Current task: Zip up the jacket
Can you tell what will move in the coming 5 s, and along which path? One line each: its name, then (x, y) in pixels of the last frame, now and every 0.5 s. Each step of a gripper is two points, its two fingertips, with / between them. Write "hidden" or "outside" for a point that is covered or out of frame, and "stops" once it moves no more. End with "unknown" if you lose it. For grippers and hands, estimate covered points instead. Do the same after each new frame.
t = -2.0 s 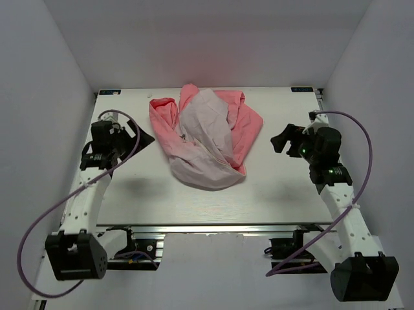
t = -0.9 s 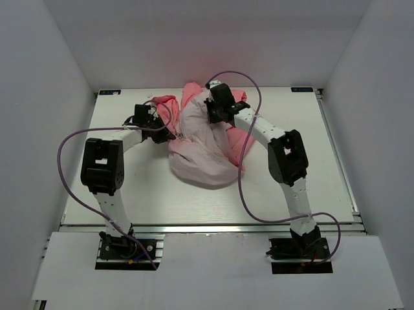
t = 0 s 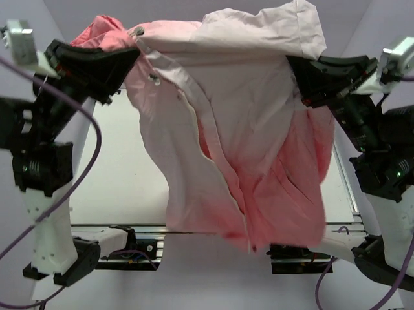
pink ombre jacket: (226, 116) (224, 148) (228, 151) (228, 150) (230, 141) (231, 132) (231, 130) (231, 130) (229, 130) stops
robot's left gripper: (129, 42)/(129, 42) (173, 46)/(183, 43) (161, 98)/(179, 91) (196, 174)/(213, 172) (177, 157)/(193, 150) (173, 122)/(188, 117) (161, 125)/(178, 119) (165, 149)/(181, 143) (197, 175)/(213, 174) (187, 184)/(204, 182) (182, 184)/(201, 181)
robot's right gripper: (294, 46)/(294, 46) (263, 76)/(267, 75) (257, 116)/(277, 117) (245, 174)/(262, 176) (252, 166)/(269, 171) (256, 146)/(274, 149) (228, 178)/(244, 172) (235, 189)/(235, 189) (256, 186)/(256, 186) (239, 195)/(247, 191) (225, 196)/(242, 188)

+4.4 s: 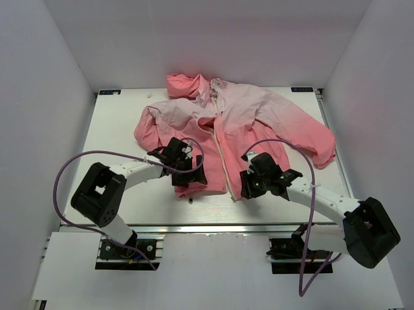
robot's left gripper: (188, 185)/(205, 182) (183, 184)/(201, 181) (181, 184)/(199, 181) (178, 183)/(197, 181) (178, 184)/(197, 182) (178, 184)/(197, 182) (178, 184)/(197, 182) (177, 184)/(196, 183) (199, 175)/(220, 179) (200, 189)/(216, 192) (202, 188)/(218, 191)
robot's right gripper: (241, 195)/(247, 193) (226, 195)/(242, 187) (226, 192)/(237, 188) (223, 195)/(234, 191) (222, 196)/(232, 192) (221, 195)/(229, 191) (220, 195)/(229, 192) (229, 190)/(229, 190) (244, 178)/(244, 178) (247, 182)/(247, 182) (248, 183)/(248, 183)

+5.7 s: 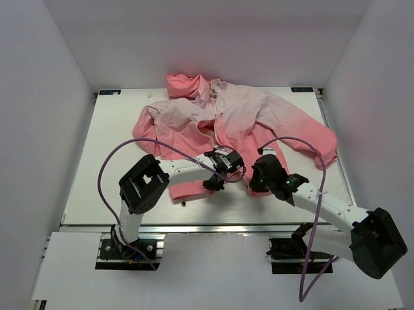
robot's left gripper: (209, 188)/(211, 188) (211, 181)/(212, 182) (208, 164)/(209, 164) (209, 156)/(210, 156) (209, 155)/(210, 154) (209, 154)/(210, 154) (211, 155)/(212, 155) (209, 154)/(210, 154) (210, 155)/(211, 155) stops
robot's right gripper: (251, 184)/(251, 184) (246, 182)/(246, 182) (232, 169)/(232, 169) (223, 162)/(223, 162) stops

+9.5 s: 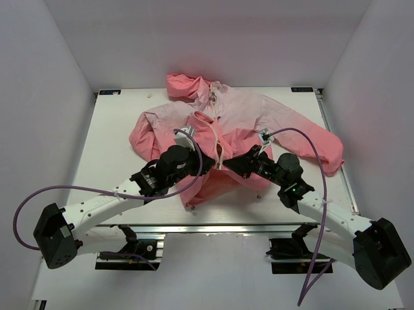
robot's left gripper: (214, 161)/(215, 161) (215, 164)/(216, 164) (216, 169)/(225, 171) (214, 166)/(225, 169) (218, 168)/(221, 168) (218, 168)/(220, 168) (220, 168)/(222, 169) (221, 171)/(222, 171) stops
robot's right gripper: (223, 161)/(223, 161) (226, 159)/(226, 159) (223, 164)/(223, 164) (223, 165)/(223, 165) (223, 165)/(223, 165) (225, 164)/(225, 164) (226, 160)/(226, 160) (226, 165)/(226, 165) (224, 171)/(224, 170) (226, 165)/(226, 165) (226, 163)/(226, 163)

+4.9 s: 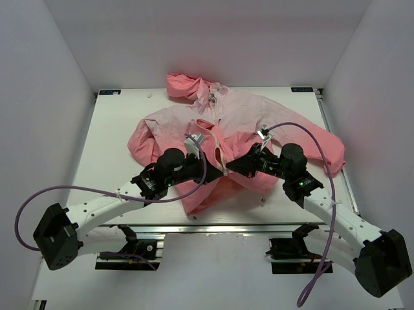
robot's left gripper: (222, 173)/(222, 173) (225, 177)/(225, 177) (227, 181)/(227, 181) (227, 184)/(227, 184) (224, 197)/(224, 197) (222, 200)/(222, 200) stops
robot's right gripper: (226, 164)/(226, 164) (227, 161)/(227, 161) (228, 160)/(228, 160) (229, 163)/(229, 163) (233, 171)/(240, 169) (223, 192)/(230, 183) (224, 209)/(230, 199) (223, 208)/(229, 198) (224, 204)/(227, 200) stops

